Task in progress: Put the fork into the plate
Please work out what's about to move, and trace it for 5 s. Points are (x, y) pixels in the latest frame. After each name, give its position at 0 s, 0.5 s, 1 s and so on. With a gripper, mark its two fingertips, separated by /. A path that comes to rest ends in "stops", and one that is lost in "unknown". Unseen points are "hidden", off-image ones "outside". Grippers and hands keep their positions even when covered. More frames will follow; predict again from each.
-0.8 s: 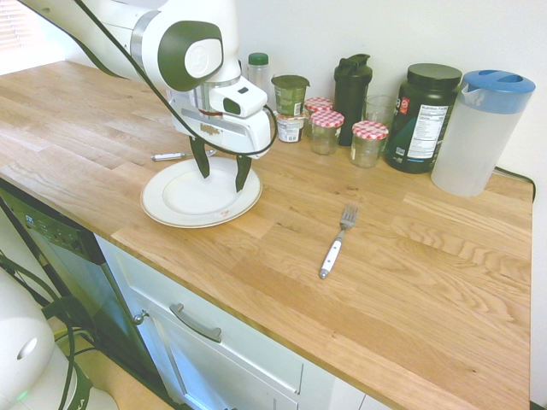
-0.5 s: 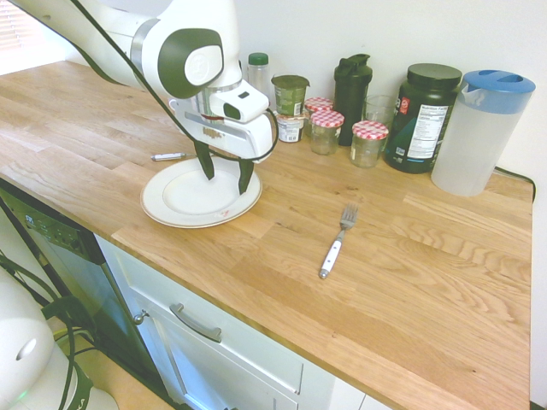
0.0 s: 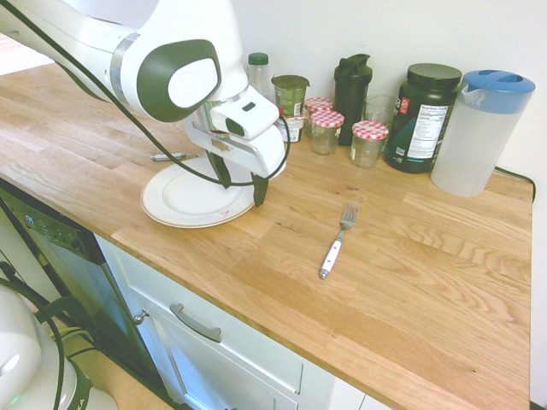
white-handled fork: (338, 241) (338, 241) (338, 241) (338, 241) (338, 241) (338, 241) (338, 241) (341, 241) (342, 238) (306, 207) (270, 179)
gripper: (260, 201)/(230, 184) (299, 225)/(266, 205) (327, 261)/(289, 238) (355, 255)/(312, 234) (351, 260)/(310, 240) (355, 260)/(314, 241) (347, 257)/(321, 245) (342, 255)/(329, 249) (338, 251)/(334, 249) (323, 224)/(318, 223) (270, 188)/(265, 187)

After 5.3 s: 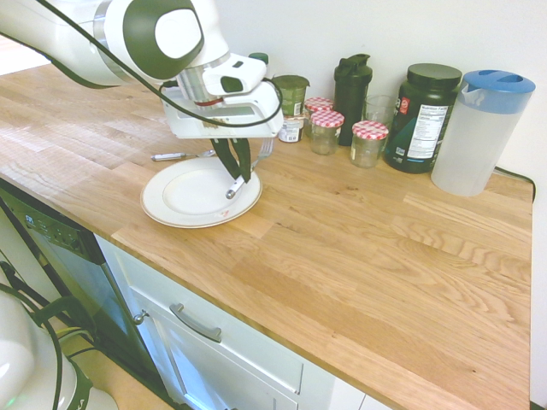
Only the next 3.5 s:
white-handled fork: (250, 168) (214, 167) (207, 170) (205, 167) (209, 166) (215, 172) (217, 177) (217, 177)
gripper: (249, 177)/(245, 177) (211, 173)/(207, 174) (206, 175)/(202, 176) (204, 173)/(200, 173) (208, 168)/(203, 168) (225, 181)/(221, 182) (222, 185)/(219, 186) (224, 185)/(216, 187)

